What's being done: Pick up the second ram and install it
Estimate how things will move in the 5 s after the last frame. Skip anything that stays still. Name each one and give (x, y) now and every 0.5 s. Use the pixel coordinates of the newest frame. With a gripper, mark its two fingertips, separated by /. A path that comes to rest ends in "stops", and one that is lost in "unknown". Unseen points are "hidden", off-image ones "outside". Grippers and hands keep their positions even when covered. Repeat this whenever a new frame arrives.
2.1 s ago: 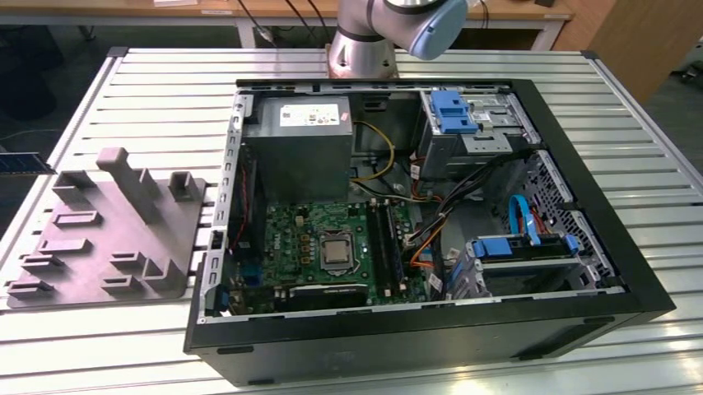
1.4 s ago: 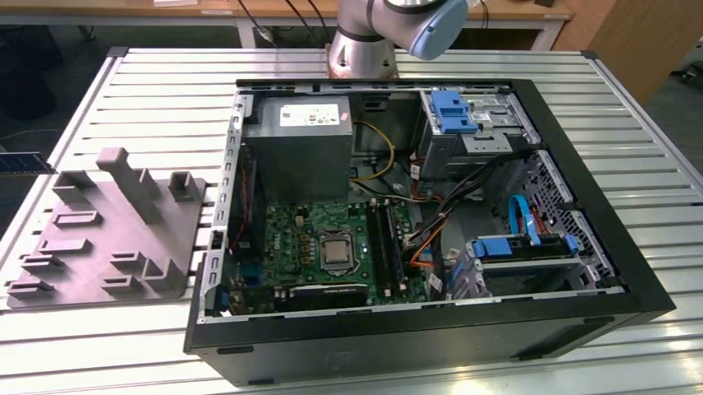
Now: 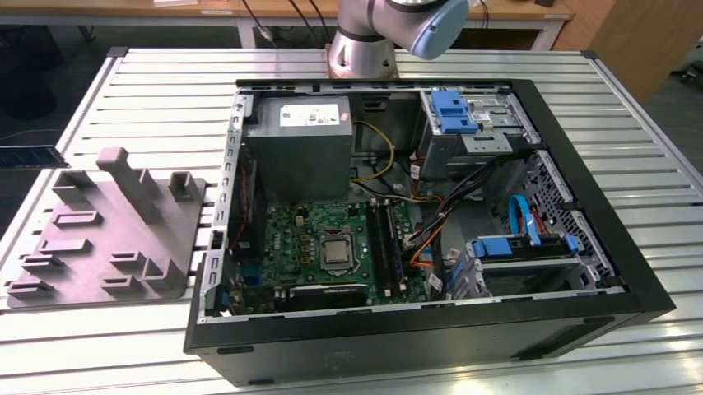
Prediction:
blue RAM stick: (30, 157) (28, 153) (29, 151) (31, 151) (33, 151) (35, 151) (37, 150) (45, 150) (58, 150) (71, 150) (84, 149)
gripper: outside outside outside outside outside (8, 164)/(7, 165) (24, 163)/(23, 164) (40, 162)/(39, 163) (53, 162)/(53, 163) (71, 161)/(70, 162) (84, 160)/(84, 161)

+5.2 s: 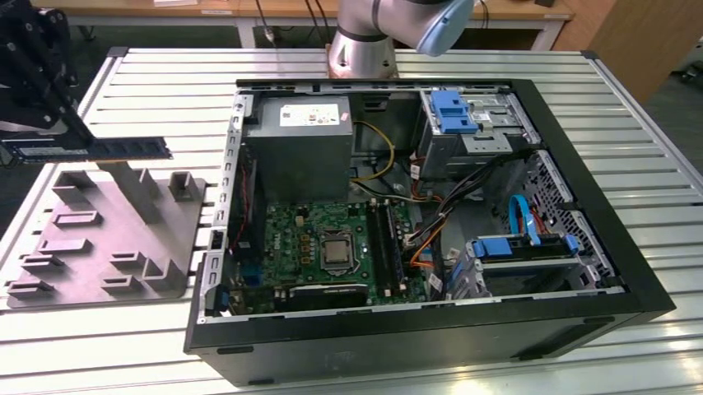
blue RAM stick: (89, 149) (105, 148) (123, 148) (140, 147) (156, 147) (170, 146) (186, 146) (202, 146) (218, 145) (233, 145) (251, 145)
gripper: (89, 160)/(88, 161) (103, 159)/(103, 161) (120, 159)/(119, 160) (136, 158)/(136, 159) (152, 157)/(152, 158) (167, 157)/(167, 158) (184, 156)/(183, 157) (199, 155)/(199, 156) (215, 154)/(214, 155) (231, 154)/(231, 155) (247, 153)/(246, 154)

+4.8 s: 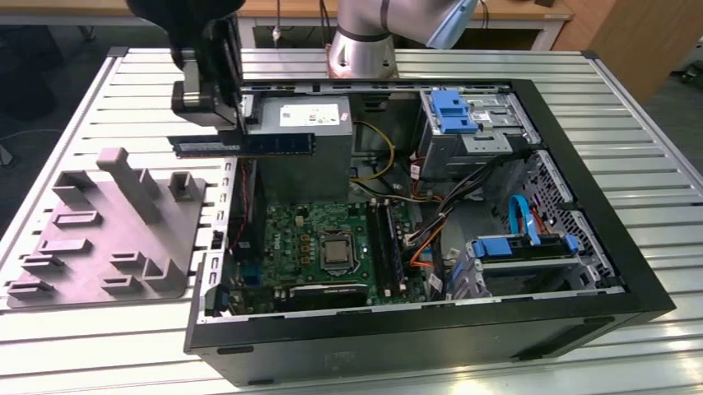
blue RAM stick: (243, 145) (263, 145) (282, 144) (302, 144) (323, 145) (336, 149) (345, 156) (350, 162) (352, 168) (352, 173) (351, 176)
gripper: (240, 153)/(240, 154) (257, 152)/(257, 153) (279, 151)/(279, 152) (301, 151)/(301, 152) (321, 152)/(321, 153) (332, 157)/(333, 158) (342, 162)/(342, 163) (349, 168)/(349, 169) (350, 173)/(350, 174) (350, 178)/(350, 179) (350, 183)/(350, 184)

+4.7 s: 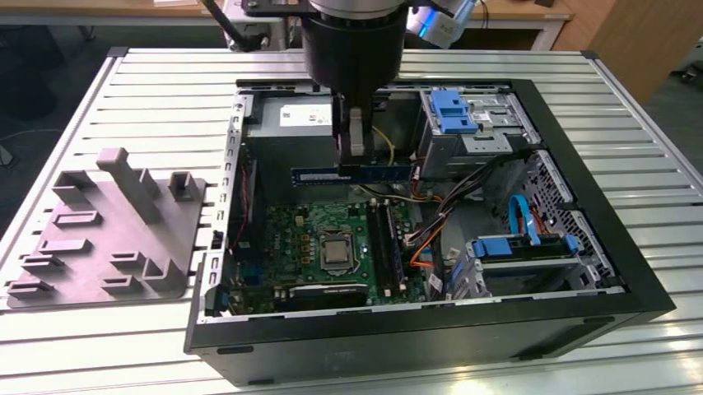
blue RAM stick: (351, 174) (351, 178) (351, 181) (350, 184) (350, 188) (351, 191) stops
gripper: (350, 180)/(350, 181) (350, 185)/(350, 186) (350, 188)/(350, 189) (350, 190)/(350, 191) (349, 193)/(350, 194) (349, 197)/(349, 198) stops

